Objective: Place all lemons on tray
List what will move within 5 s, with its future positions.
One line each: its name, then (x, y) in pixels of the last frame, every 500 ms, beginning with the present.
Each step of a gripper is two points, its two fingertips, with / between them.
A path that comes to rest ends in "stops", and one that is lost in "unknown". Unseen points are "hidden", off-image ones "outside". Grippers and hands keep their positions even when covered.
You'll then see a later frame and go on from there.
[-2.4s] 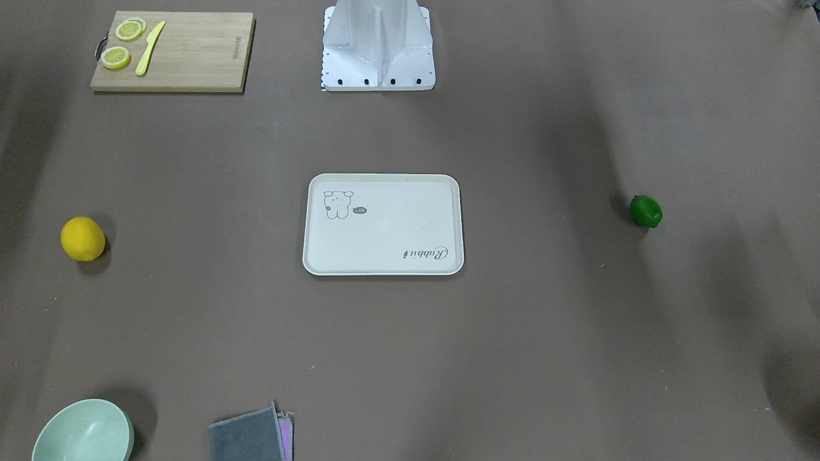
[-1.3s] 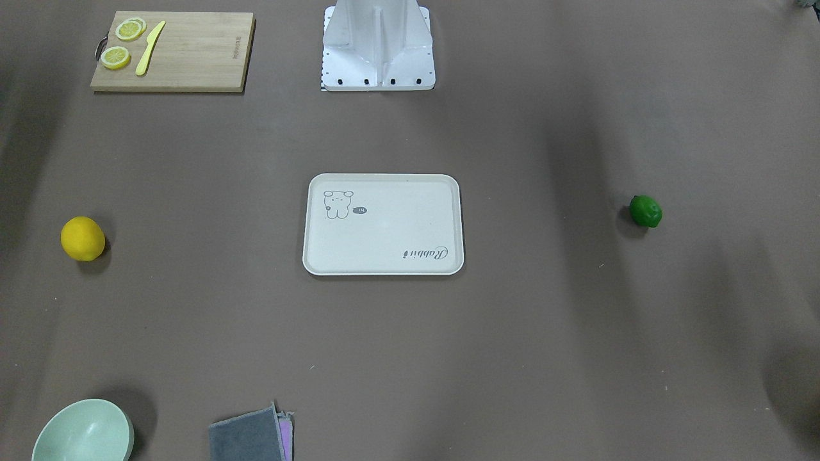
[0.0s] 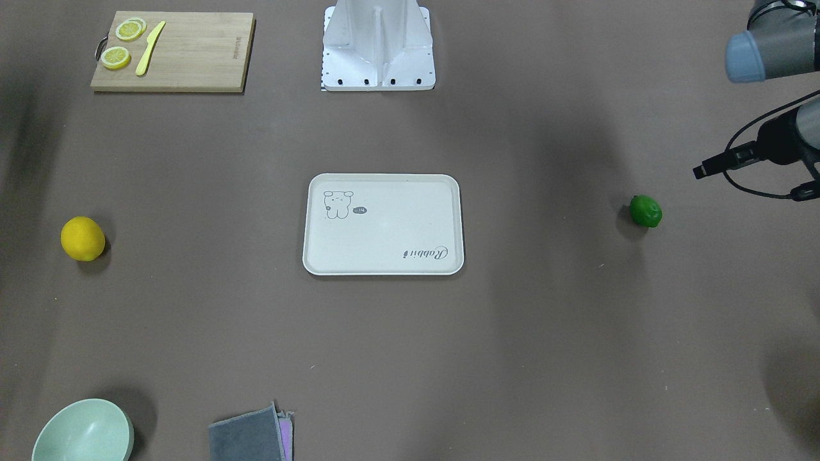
yellow lemon: (83, 238) (83, 238) (83, 238) (83, 238) (83, 238) (85, 238) (90, 237) (142, 242) (235, 251) (318, 257) (327, 242)
green lime: (646, 211) (646, 211) (646, 211) (645, 210) (644, 208) (643, 206) (644, 207) (618, 218) (570, 238) (524, 255) (498, 252)
robot's left gripper: (732, 164)/(697, 174) (692, 187)/(655, 196) (679, 210)/(643, 217) (664, 214)/(630, 221) (654, 215)/(636, 219) (656, 207)/(637, 211) (664, 208)/(643, 214) (642, 225)/(618, 232) (578, 248)/(552, 256) (537, 261)/(512, 269) (513, 262)/(489, 270)
robot's right gripper: outside outside (54, 243)/(8, 246) (94, 244)/(47, 251) (111, 243)/(63, 252) (109, 239)/(62, 249) (109, 239)/(73, 246) (137, 242)/(103, 250) (237, 257)/(202, 262) (341, 257)/(308, 258) (361, 244)/(330, 244)

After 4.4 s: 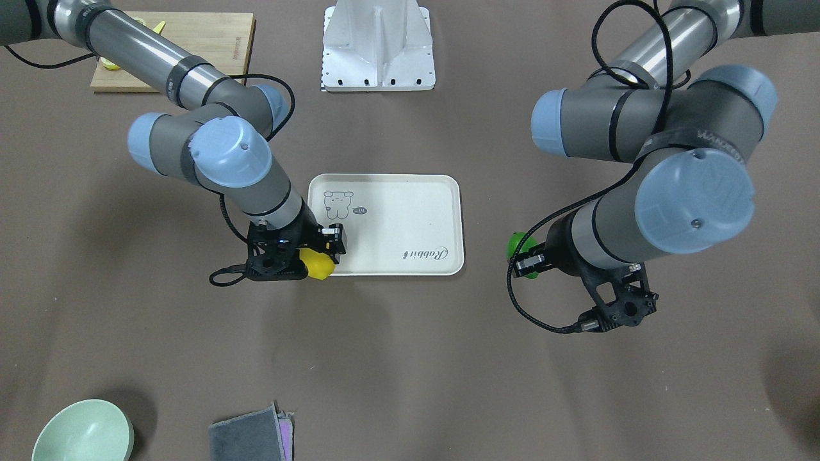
yellow lemon: (316, 259) (326, 243) (336, 228) (340, 222) stops
green lime: (527, 255) (501, 252) (476, 250) (459, 246) (448, 242) (437, 237) stops
robot's left gripper: (541, 260)/(516, 268) (516, 263)/(491, 271) (488, 257)/(464, 265) (468, 249)/(446, 256) (456, 244)/(434, 251) (447, 239)/(426, 246) (459, 232)/(416, 246) (545, 243)/(500, 255) (717, 246)/(667, 249) (810, 221)/(761, 223) outside
robot's right gripper: (335, 257)/(303, 259) (360, 246)/(329, 246) (358, 228)/(328, 227) (364, 218)/(322, 216) (319, 231)/(272, 225) (172, 240)/(115, 232) (12, 213)/outside outside outside outside outside

